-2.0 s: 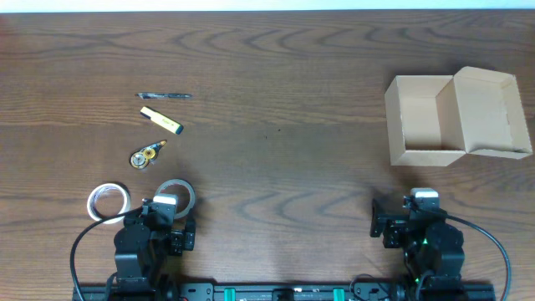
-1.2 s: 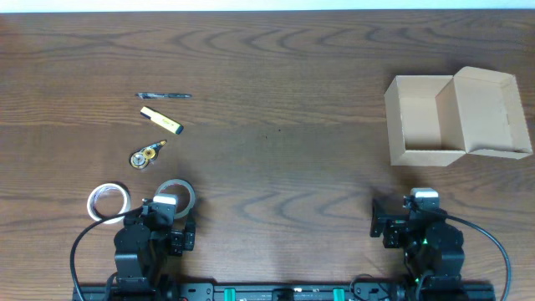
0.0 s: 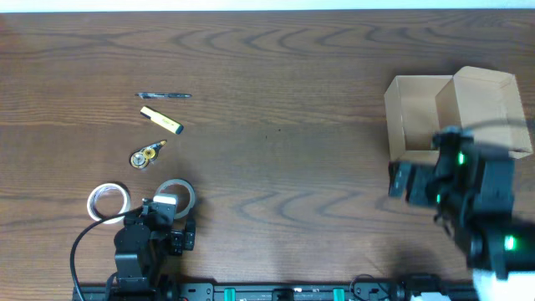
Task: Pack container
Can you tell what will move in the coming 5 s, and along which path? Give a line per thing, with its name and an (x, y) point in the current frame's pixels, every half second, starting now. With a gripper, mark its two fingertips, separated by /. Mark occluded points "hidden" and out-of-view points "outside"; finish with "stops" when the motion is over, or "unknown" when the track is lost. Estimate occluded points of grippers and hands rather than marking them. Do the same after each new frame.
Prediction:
open cardboard box: (457, 117) (457, 117) (457, 117) (457, 117) (446, 86) (329, 88) (296, 103) (289, 108) (287, 109) stops
robot's right gripper: (392, 159)/(441, 166) (395, 104)/(442, 112) (385, 112)/(429, 109) (395, 116)/(398, 116) (376, 94)/(376, 94) (286, 129)/(286, 129) (283, 156)/(283, 156) (284, 158)/(284, 158) (277, 179)/(276, 157) (276, 171)/(277, 131) (292, 173)/(313, 126)

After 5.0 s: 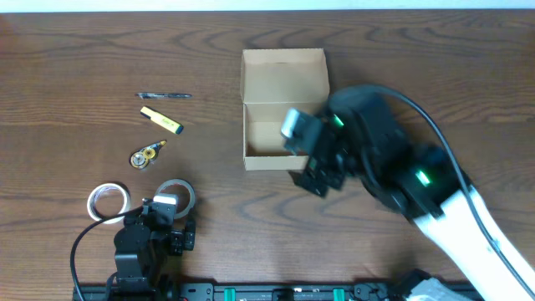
robot's left gripper: (148, 207)/(190, 215) (148, 207)/(190, 215) (148, 207)/(190, 215) (148, 207)/(190, 215) (148, 207)/(190, 215) (147, 204)/(189, 211) (114, 177)/(158, 162) (71, 232)/(94, 186) (67, 245)/(76, 198) (92, 255)/(84, 214) (101, 236)/(95, 200)
robot's right gripper: (292, 173)/(313, 126) (350, 220)/(391, 183) (353, 217)/(393, 192) (373, 215)/(416, 204) stops

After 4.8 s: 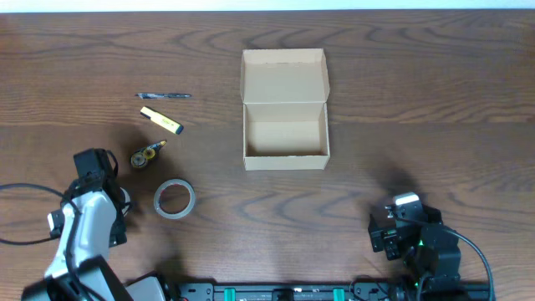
white tape roll: (109, 203) (109, 203) (101, 148) (212, 76) (254, 107) (286, 134) (283, 140) stops
robot's left gripper: (98, 243)/(90, 205) (102, 219)/(102, 217) (92, 167)/(92, 166) (203, 86)/(204, 85) (275, 119)/(276, 119) (272, 139)/(272, 139) (268, 138)/(282, 132) (193, 106)/(216, 84) (171, 213)/(178, 182) (180, 237)/(180, 213) (185, 226)/(185, 213)

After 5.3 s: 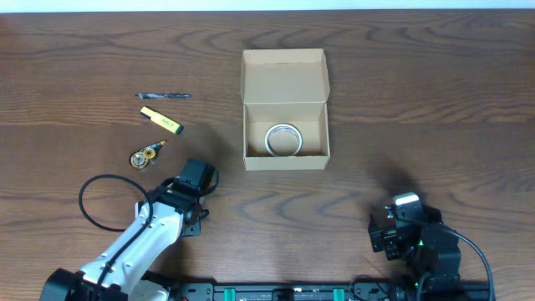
clear greyish tape roll: hidden (193, 164) (247, 90) (292, 120) (299, 135) (301, 139) stops
robot's left gripper: (186, 218)/(186, 216) (188, 178)/(188, 177) (246, 102)/(246, 102) (281, 132)/(282, 131) (281, 144)/(287, 140) (279, 130)/(293, 120) (120, 119)/(132, 85) (108, 187)/(87, 150) (132, 170)/(108, 139) (144, 165)/(125, 135) (149, 171)/(134, 144)

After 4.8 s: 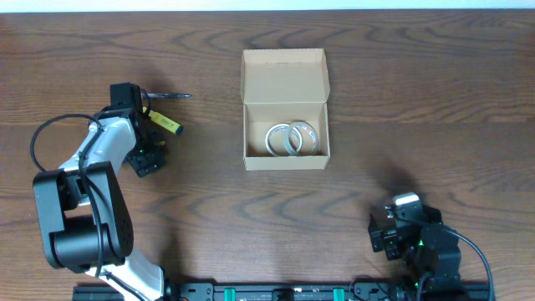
yellow correction tape dispenser: (146, 155) (146, 155) (145, 155) (145, 155) (144, 148) (159, 130) (184, 110) (210, 89) (235, 94) (260, 116) (286, 138)
robot's left gripper: (148, 169)/(132, 141) (150, 178)/(135, 151) (147, 180)/(132, 156) (146, 175)/(136, 159) (145, 167)/(136, 154) (140, 151)/(132, 136) (144, 115)/(139, 98) (185, 88)/(185, 70) (246, 103)/(252, 86) (275, 132)/(285, 117) (273, 142)/(283, 128)

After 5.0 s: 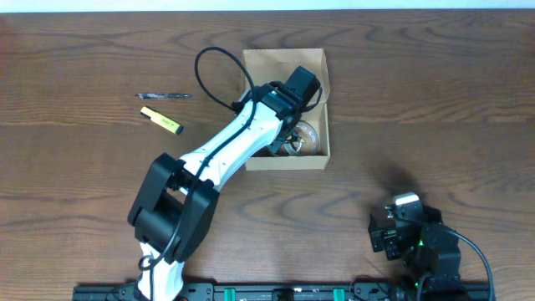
yellow correction tape dispenser: (286, 138) (268, 136) stops
robot's left gripper: (273, 142)/(283, 128) (271, 144)/(284, 126) (273, 136)/(287, 117) (159, 102)/(166, 69) (148, 132)/(162, 105) (153, 135)/(165, 111) (160, 133)/(168, 116) (162, 129)/(166, 120) (160, 101)/(168, 86) (165, 127)/(175, 110) (162, 134)/(169, 119)

